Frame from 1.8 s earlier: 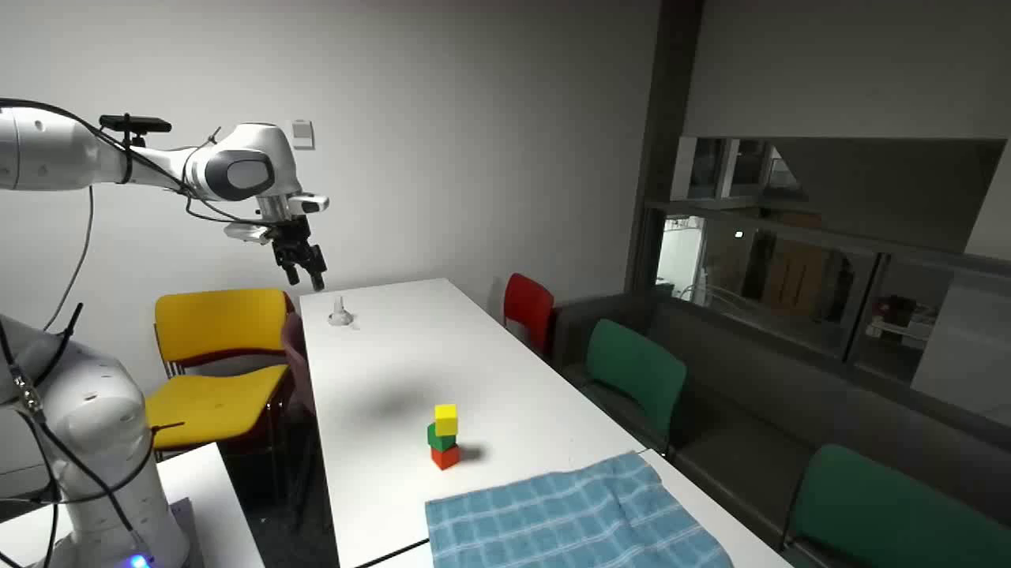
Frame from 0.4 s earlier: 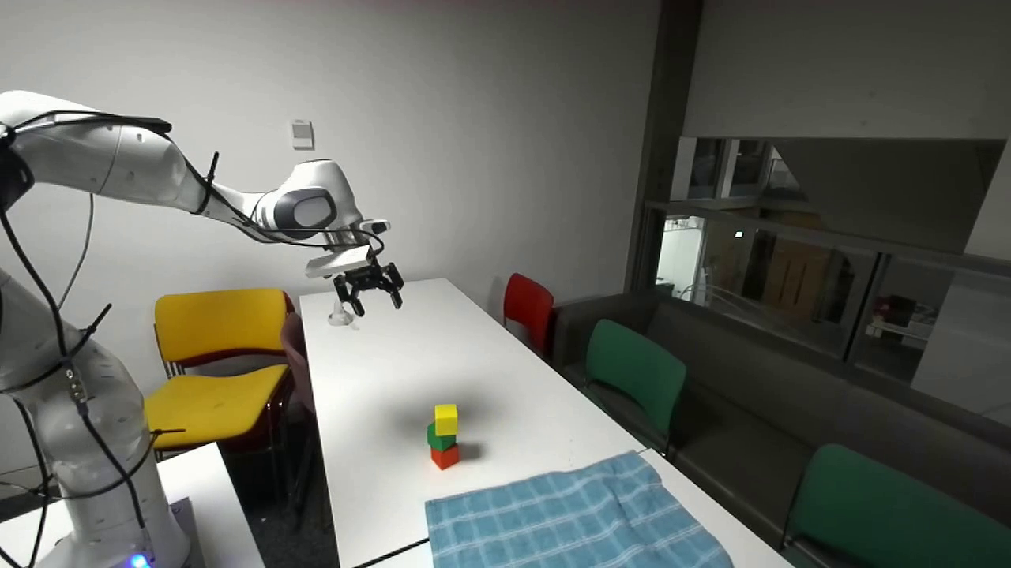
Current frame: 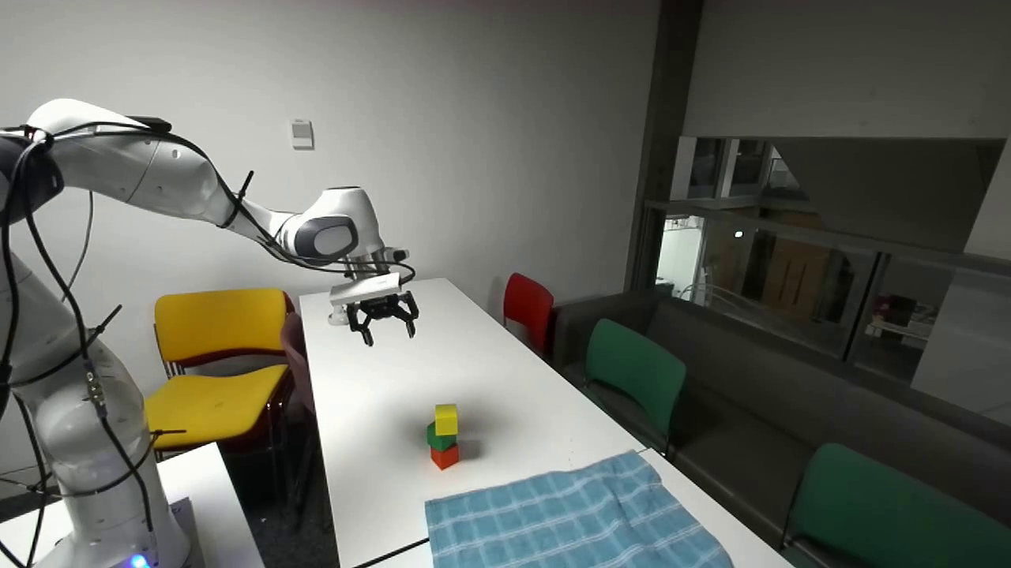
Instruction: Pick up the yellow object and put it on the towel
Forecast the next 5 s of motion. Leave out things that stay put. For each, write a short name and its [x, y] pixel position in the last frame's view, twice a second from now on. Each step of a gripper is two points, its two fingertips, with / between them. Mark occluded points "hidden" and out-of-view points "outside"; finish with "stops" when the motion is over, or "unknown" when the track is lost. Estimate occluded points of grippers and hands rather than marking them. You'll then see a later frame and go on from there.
gripper: [412, 336]/[375, 344] [418, 361]/[379, 366] [418, 363]/[379, 369] [438, 370]/[400, 377] [451, 383]/[413, 388] [450, 400]/[412, 403] [453, 396]/[415, 399] [456, 396]/[420, 399] [457, 400]/[420, 405] [458, 410]/[421, 416] [457, 414]/[421, 418]

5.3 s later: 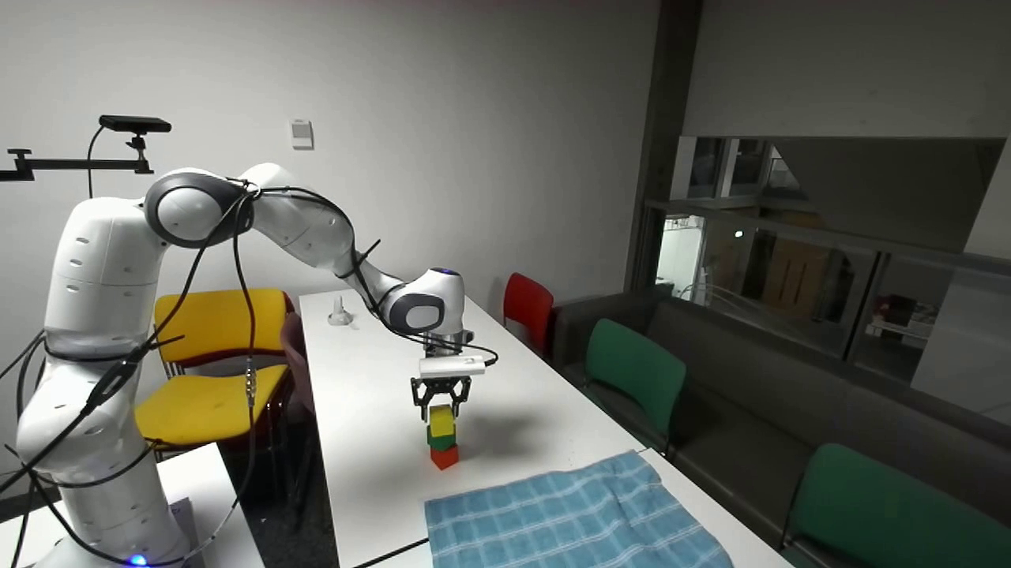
yellow block: [442, 421] [444, 423] [453, 426] [462, 429] [472, 425] [500, 438] [538, 478] [555, 523] [556, 528] [557, 531] [558, 540]
gripper: [454, 418]/[427, 421] [456, 421]/[434, 423] [468, 440]/[444, 439] [475, 435]/[454, 426] [476, 433]/[457, 421] [509, 441]/[492, 427] [547, 484]/[534, 465] [562, 540]/[554, 517] [559, 539]/[553, 516] [559, 539]/[552, 517] [562, 551]/[554, 529]

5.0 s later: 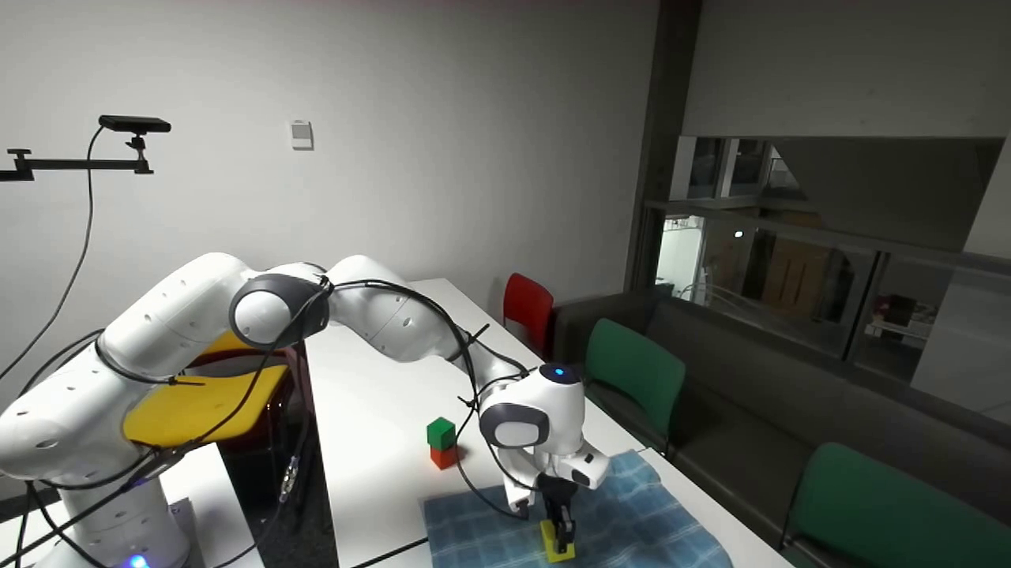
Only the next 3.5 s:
gripper: [562, 551]/[554, 529] [569, 556]/[555, 518] [584, 539]/[569, 502] [572, 477]/[557, 443] [514, 468]/[497, 437] [482, 481]/[462, 451] [474, 461]/[452, 435] [472, 448]/[450, 422]

